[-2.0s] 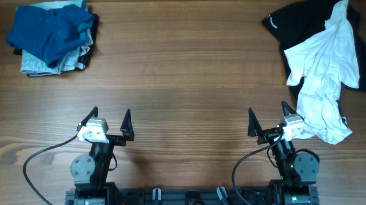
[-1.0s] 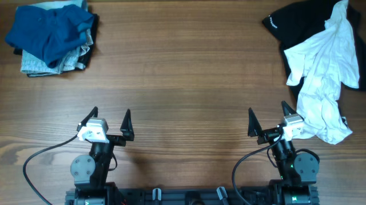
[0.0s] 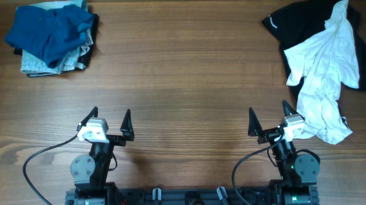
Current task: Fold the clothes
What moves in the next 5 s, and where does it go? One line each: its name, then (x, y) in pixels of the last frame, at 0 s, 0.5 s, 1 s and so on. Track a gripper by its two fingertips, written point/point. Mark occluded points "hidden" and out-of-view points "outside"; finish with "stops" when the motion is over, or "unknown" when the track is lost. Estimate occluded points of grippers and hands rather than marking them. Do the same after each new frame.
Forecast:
white t-shirt: (323, 79) (323, 79) (323, 79) (323, 79) (323, 79) (321, 78) (319, 77) (287, 82) (222, 96) (213, 105) (209, 109)
robot's left gripper: (96, 108)/(127, 110) (96, 108)/(126, 110) (90, 93)/(122, 93) (92, 79)/(122, 73) (102, 82)/(129, 76) (107, 76)/(134, 72) (109, 73)/(132, 70) (88, 61)/(115, 56) (57, 73)/(83, 60) (83, 73)/(109, 66) (116, 127)/(131, 119)
robot's right gripper: (251, 108)/(281, 101) (253, 107)/(284, 99) (258, 80)/(291, 73) (244, 42)/(271, 37) (284, 55)/(303, 64) (295, 69)/(304, 74) (296, 66)/(296, 66) (223, 48)/(224, 48) (137, 108)/(143, 102) (203, 71)/(228, 69) (213, 68)/(240, 68)

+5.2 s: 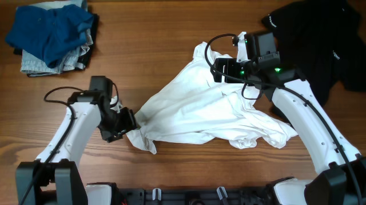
white t-shirt: (209, 109) (209, 109) (209, 109) (209, 104) (201, 93) (182, 87) (178, 87) (168, 87) (166, 81) (166, 73) (167, 83)
robot's left gripper: (122, 135)/(137, 127) (129, 144)/(142, 138) (134, 140)/(140, 137) (137, 131)/(137, 131) (116, 42)/(116, 42) (115, 40)/(115, 40) (109, 38)/(109, 38) (99, 35)/(99, 35) (81, 43)/(81, 43) (64, 64)/(64, 64) (87, 55)/(87, 55)
robot's right gripper: (212, 69)/(238, 70) (212, 69)/(238, 70) (212, 69)/(238, 70) (212, 68)/(236, 68) (212, 81)/(234, 82) (205, 120)/(221, 118) (202, 119)/(215, 117) (212, 114)/(212, 114) (249, 44)/(250, 44) (268, 53)/(268, 53) (255, 58)/(255, 58)

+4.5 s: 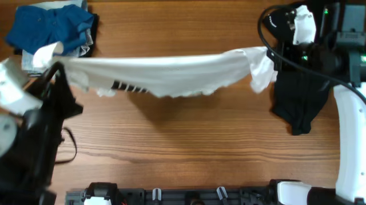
white t-shirt: (166, 73) (167, 83) (167, 89) (167, 89) (167, 89) (167, 89) (167, 89) (166, 92) (166, 93) (166, 93) (160, 86)
robot's left gripper: (64, 64)/(64, 64) (87, 55)/(87, 55) (101, 50)/(101, 50) (97, 50)/(97, 50) stops
robot's right gripper: (268, 53)/(268, 53) (255, 58)/(255, 58) (227, 68)/(244, 66) (175, 137)/(188, 127) (178, 132)/(184, 125) (174, 133)/(184, 119) (175, 128)/(183, 120) (192, 125)/(195, 123) (183, 136)/(194, 128) (184, 138)/(194, 130) (193, 132)/(194, 132)

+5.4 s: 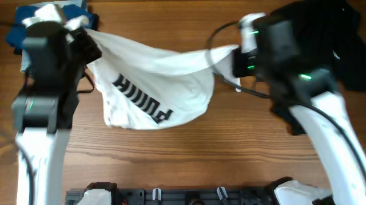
white t-shirt: (154, 80) (167, 62) (191, 84) (180, 35) (174, 16) (172, 34) (171, 52) (172, 74) (174, 92) stops
robot's left gripper: (83, 32)/(83, 32) (51, 23)/(51, 23) outside outside (102, 4)/(102, 4) (89, 1)/(89, 1) (82, 47)/(82, 47) (104, 106)/(106, 106) (106, 116)/(114, 112) (103, 100)/(117, 94) (103, 99)/(117, 93)
robot's right gripper: (236, 52)/(237, 52) (317, 24)/(317, 24) outside outside outside outside (288, 42)/(288, 41) (262, 117)/(262, 117) (243, 132)/(261, 139) (252, 88)/(267, 96) (260, 83)/(269, 89)

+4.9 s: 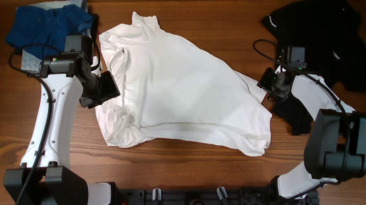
white t-shirt: (175, 93) (179, 89) (184, 84) (185, 82) (185, 82) (185, 82) (185, 79) (185, 78) (184, 77) (183, 74) (183, 74)
robot's left gripper: (103, 99)/(117, 93) (103, 100)/(117, 94) (104, 95)/(116, 89) (91, 88)/(108, 80) (117, 121)/(136, 113) (122, 123)/(133, 119) (110, 109)/(110, 109) (109, 105)/(109, 105) (109, 105)/(109, 105) (99, 110)/(99, 110) (106, 80)/(106, 80)
robot's right gripper: (260, 82)/(270, 88) (265, 67)/(265, 67) (276, 17)/(277, 18) (276, 21)/(303, 31) (257, 62)/(281, 72) (255, 64)/(279, 75) (255, 93)/(275, 106) (239, 133)/(256, 144) (247, 135)/(248, 135) (276, 121)/(276, 121) (265, 96)/(265, 96)

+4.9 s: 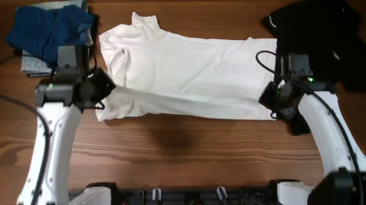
white t-shirt: (183, 74) (183, 73) (183, 72) (183, 72) (183, 72) (183, 72) (183, 72) (183, 72) (181, 71) (180, 71) (181, 82)
robot's left gripper: (104, 87)/(104, 87) (115, 71)/(115, 71) (99, 77)/(122, 63) (88, 12)/(120, 7) (121, 7)/(144, 8) (135, 17)/(144, 18) (135, 14)/(135, 14) (120, 9)/(120, 9) (107, 11)/(107, 11) (107, 13)/(107, 13) (103, 38)/(103, 38)
robot's right gripper: (267, 104)/(267, 104) (260, 85)/(260, 85) (250, 77)/(273, 89) (261, 32)/(291, 39) (258, 39)/(287, 44) (258, 37)/(286, 42) (262, 28)/(282, 31) (250, 37)/(266, 40) (252, 36)/(266, 39) (257, 34)/(257, 34) (271, 46)/(271, 46)

